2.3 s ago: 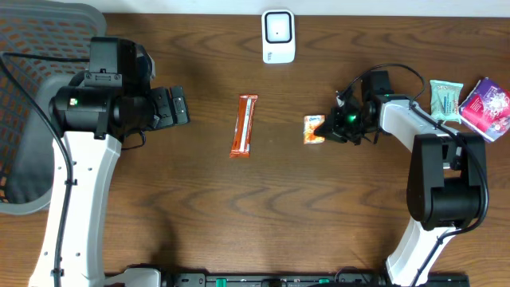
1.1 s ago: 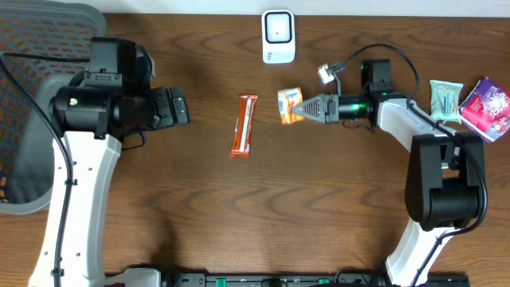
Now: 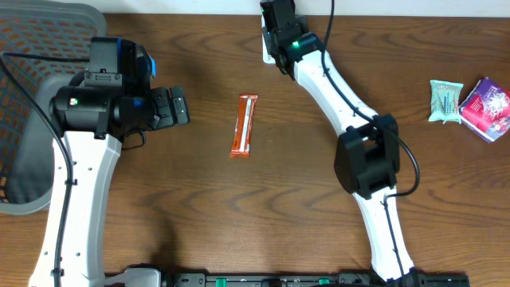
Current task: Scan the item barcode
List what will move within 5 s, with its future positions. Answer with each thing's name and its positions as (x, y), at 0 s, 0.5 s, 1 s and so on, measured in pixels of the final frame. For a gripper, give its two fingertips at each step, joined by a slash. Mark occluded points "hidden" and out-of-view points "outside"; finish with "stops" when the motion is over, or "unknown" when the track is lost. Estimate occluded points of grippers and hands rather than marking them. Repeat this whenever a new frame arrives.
small orange packet: hidden hidden (411, 64) hidden hidden hidden (467, 93) stops
red snack bar: (244, 126) (244, 126) (244, 126) (244, 126) (244, 126) (244, 126) (244, 126) (244, 126) (244, 126) (246, 127) (256, 128)
right gripper: (275, 26)/(279, 23) (313, 31)/(318, 29) (407, 62)/(413, 61) (405, 67)/(424, 70) (402, 71)/(436, 79) (340, 86)/(379, 88) (254, 108)/(291, 100) (231, 126)/(266, 117) (228, 131)/(258, 121) (237, 133)/(250, 128) (251, 133)/(257, 130)

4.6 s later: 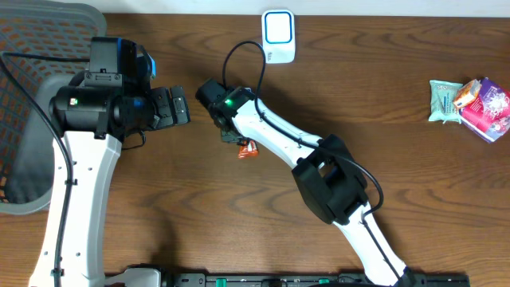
red snack bar: (246, 127) (259, 128) (272, 129) (272, 129) (272, 129) (272, 130) (276, 131) (286, 130) (298, 132) (304, 136) (304, 136)
right gripper: (240, 132)/(248, 130) (254, 134)/(259, 130) (268, 135)/(270, 131) (316, 124)/(300, 115) (259, 132)/(292, 124) (263, 136)/(281, 131) (270, 138)/(278, 134) (282, 137)/(286, 133) (305, 140)/(303, 133) (318, 135)/(316, 126) (305, 130)/(314, 124)

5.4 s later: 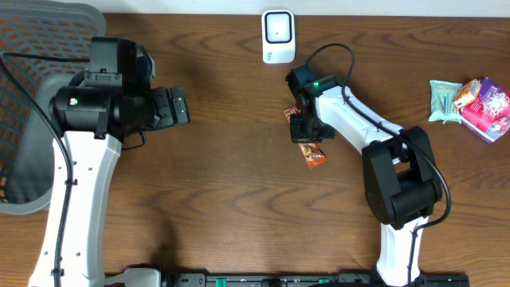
red snack bar: (304, 136) (305, 137) (306, 137) (307, 138) (308, 140) (309, 142) (310, 143) (310, 141) (311, 138) (299, 96) (284, 33)
right gripper: (298, 136)/(314, 132) (298, 133)/(311, 130) (298, 130)/(308, 127) (298, 128)/(309, 125) (297, 128)/(313, 124) (297, 128)/(318, 123) (294, 136)/(317, 128) (293, 147)/(312, 135) (302, 143)/(313, 137) (294, 101)/(301, 97) (280, 42)/(286, 38)

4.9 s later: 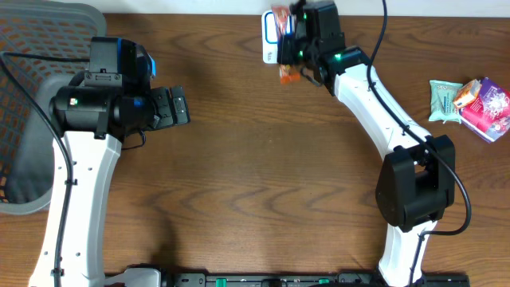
red snack bar: (285, 45) (284, 37) (306, 43) (388, 63) (427, 97) (406, 115) stops
right gripper: (281, 51)/(287, 47) (278, 45)/(285, 43) (301, 47)/(308, 45) (384, 60)/(391, 59) (437, 83)/(456, 88) (425, 93)/(464, 103) (398, 101)/(451, 113) (363, 194)/(417, 199) (361, 211)/(414, 210) (362, 202)/(414, 200) (361, 181)/(411, 173)

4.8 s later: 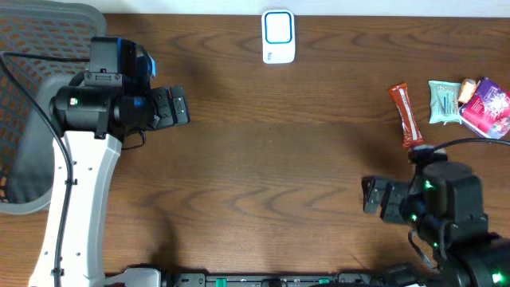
left gripper: (127, 112)/(183, 107) (127, 112)/(183, 107) (127, 112)/(183, 107) (127, 112)/(183, 107) (127, 112)/(183, 107) (127, 112)/(183, 107) (127, 112)/(183, 107) (127, 112)/(183, 107) (128, 118)/(184, 113) (133, 146)/(189, 143) (143, 172)/(197, 170)
right gripper: (364, 185)/(414, 179) (354, 174)/(403, 161) (347, 165)/(394, 147) (356, 161)/(404, 151) (360, 163)/(406, 158) stops

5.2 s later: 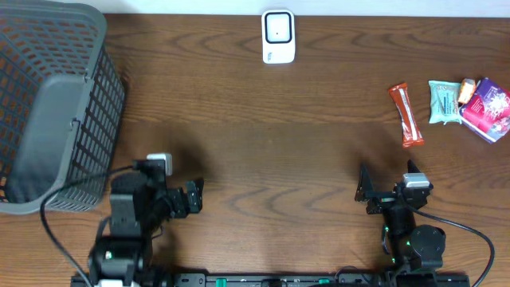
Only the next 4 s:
left gripper: (148, 182)/(202, 180) (150, 172)/(202, 175) (151, 162)/(197, 166) (147, 159)/(190, 164) (135, 161)/(181, 163) (127, 163)/(173, 161) stops

